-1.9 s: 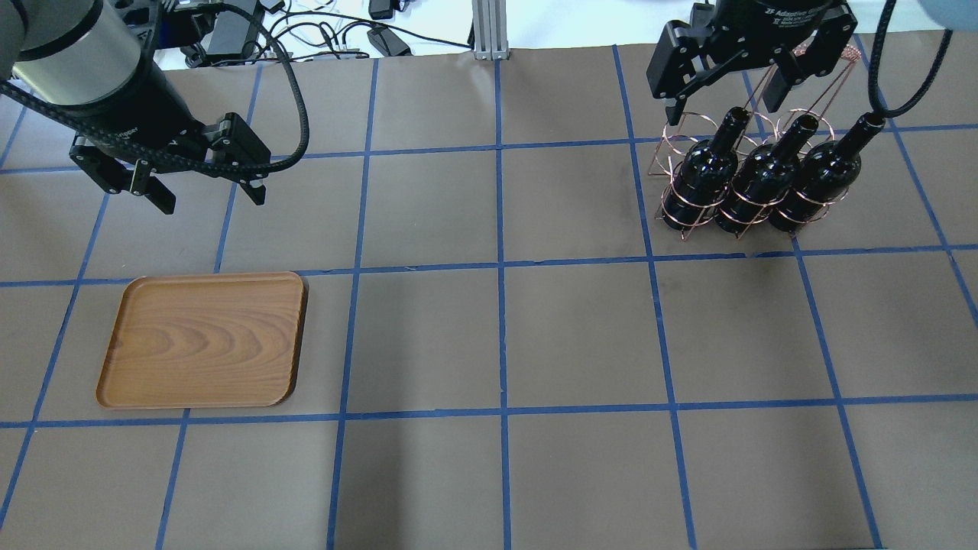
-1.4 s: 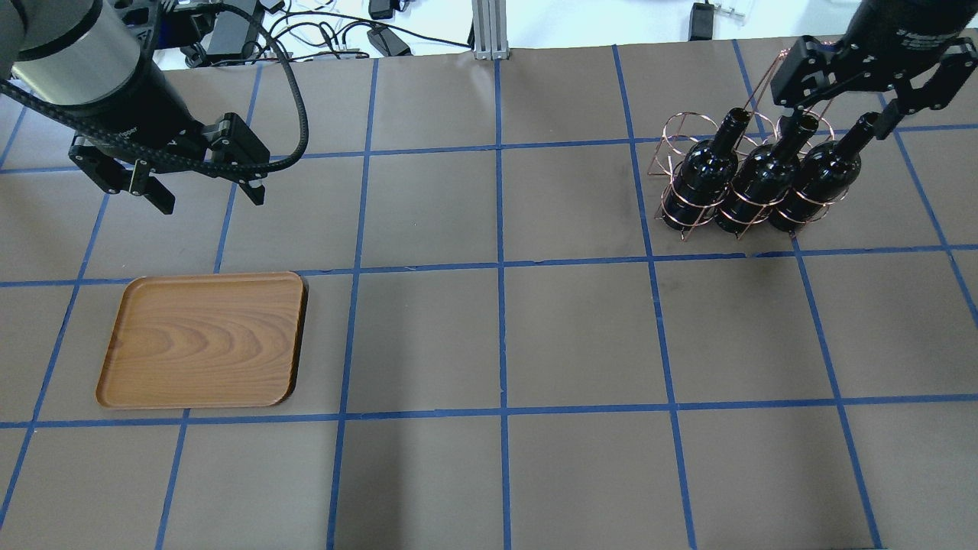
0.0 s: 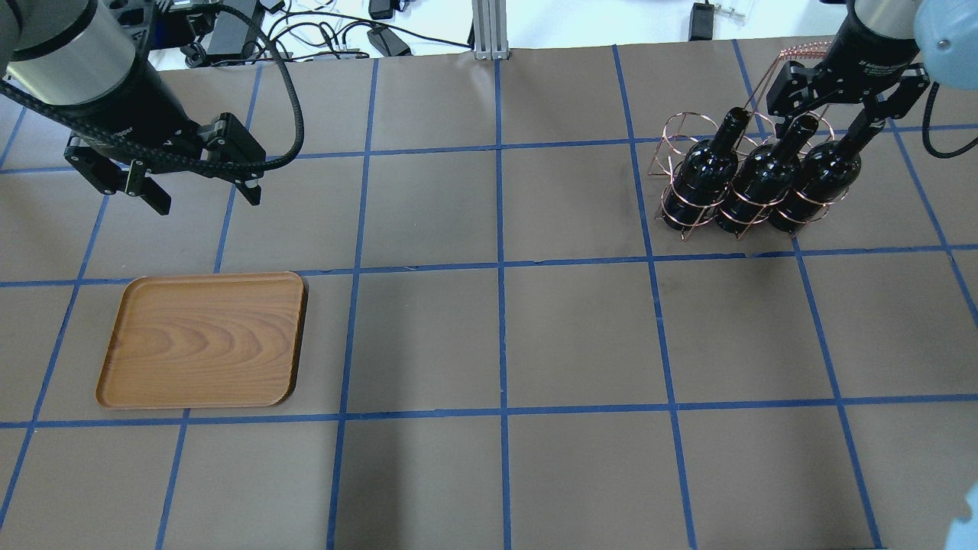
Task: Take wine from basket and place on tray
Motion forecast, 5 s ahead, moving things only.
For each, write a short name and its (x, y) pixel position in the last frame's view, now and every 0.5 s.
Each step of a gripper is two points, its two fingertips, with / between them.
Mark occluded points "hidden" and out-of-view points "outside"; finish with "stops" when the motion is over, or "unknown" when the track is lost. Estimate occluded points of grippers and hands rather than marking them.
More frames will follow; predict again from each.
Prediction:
dark wine bottle: (763, 179) (763, 179) (763, 179) (763, 179) (765, 169) (781, 150) (791, 145) (774, 171) (584, 239) (459, 290) (443, 308)
robot's right gripper: (782, 130)/(852, 133) (771, 129)/(836, 131) (769, 139)/(826, 138) (781, 143)/(810, 142) (782, 140)/(806, 139) (802, 96)/(829, 95) (857, 72)/(891, 71) (805, 104)/(842, 105) (571, 179)/(602, 186) (419, 264)/(444, 271) (400, 297)/(424, 305)

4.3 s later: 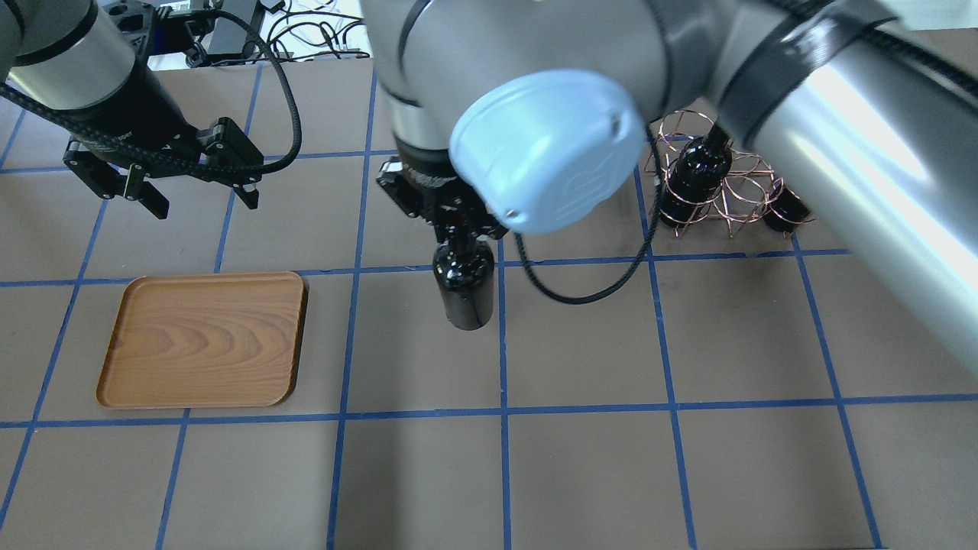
dark wine bottle: (465, 283) (449, 302) (433, 320) (426, 332) stops
robot's left gripper: (169, 213)/(252, 203) (165, 213)/(248, 204) (162, 213)/(246, 205) (162, 214)/(246, 206) (163, 214)/(246, 206) (165, 210)/(248, 202) (189, 219)/(270, 208) (272, 240)/(352, 236) (341, 285)/(419, 282) (385, 304)/(456, 301) (394, 314)/(458, 312)
robot's right gripper: (450, 236)/(478, 244) (402, 291)/(426, 299) (400, 301)/(423, 309) (402, 306)/(426, 314) (391, 301)/(438, 316) (413, 226)/(487, 243) (626, 142)/(716, 139) (692, 127)/(788, 122) (686, 139)/(776, 128) (682, 123)/(771, 112) (681, 125)/(769, 114)

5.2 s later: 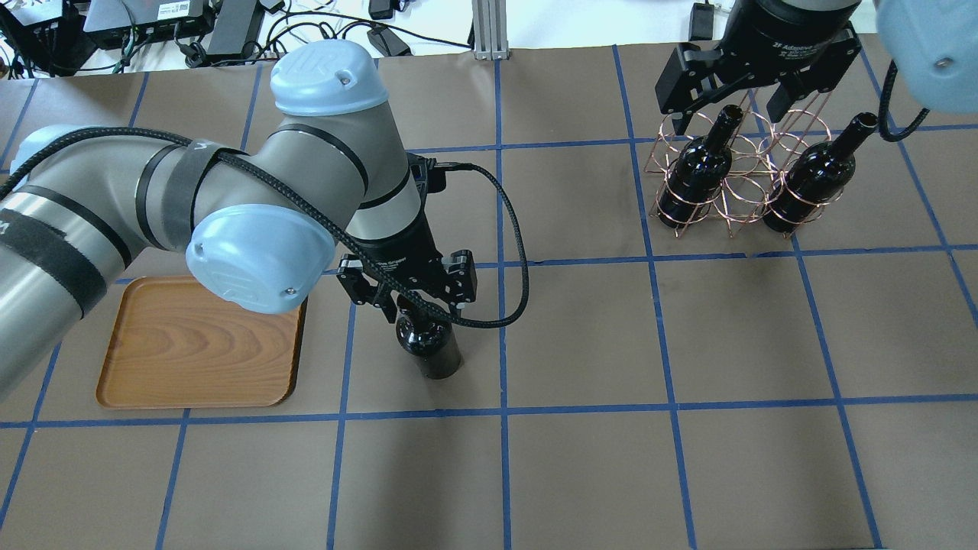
robot's left gripper: (395, 317)/(454, 316) (395, 331)/(445, 330) (411, 335)/(428, 335) (414, 338)/(418, 337) (389, 333)/(443, 331) (388, 325)/(444, 323) (405, 331)/(428, 330) (414, 331)/(416, 331) (394, 333)/(433, 329) (382, 311)/(450, 305) (384, 317)/(445, 311)

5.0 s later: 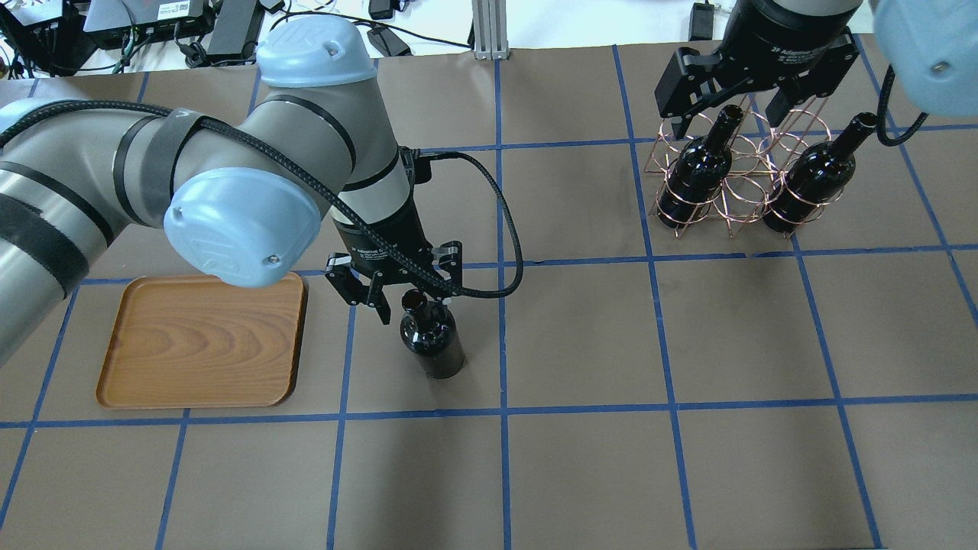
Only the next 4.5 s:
dark wine bottle: (432, 335) (432, 335) (431, 334) (401, 319) (291, 275) (182, 273) (173, 293) (167, 312) stops
robot's left gripper: (384, 317)/(445, 311) (394, 320)/(438, 316) (405, 320)/(430, 318) (380, 306)/(406, 304) (247, 250)/(274, 249) (116, 247)/(142, 247) (96, 273)/(119, 273) (92, 284)/(116, 283) (53, 262)/(116, 258) (49, 203)/(132, 194)

